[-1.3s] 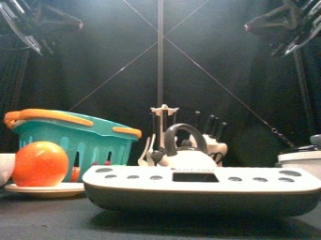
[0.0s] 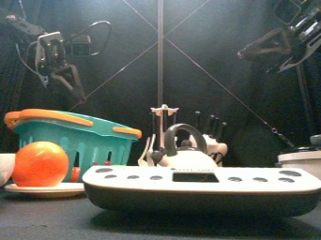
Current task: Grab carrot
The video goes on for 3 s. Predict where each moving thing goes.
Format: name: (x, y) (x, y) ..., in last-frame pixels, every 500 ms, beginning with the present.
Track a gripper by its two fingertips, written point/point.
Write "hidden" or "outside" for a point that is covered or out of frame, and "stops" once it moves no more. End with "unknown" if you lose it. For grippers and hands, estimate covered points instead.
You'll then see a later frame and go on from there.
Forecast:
orange toy carrot: (78, 174) (78, 174) (78, 174) (82, 173) (85, 171) (84, 168) (80, 151)
left gripper: (83, 104)/(85, 100) (75, 127)/(82, 125) (67, 150)/(79, 150) (68, 165)/(82, 163) (72, 174)/(86, 170) (75, 171)/(83, 168) (74, 155)/(82, 152)
right gripper: (239, 56)/(238, 53) (238, 60)/(237, 57) (237, 64)/(236, 61) (237, 67)/(236, 64) (238, 69)/(237, 66) (237, 70)/(236, 68) (236, 72)/(235, 69)

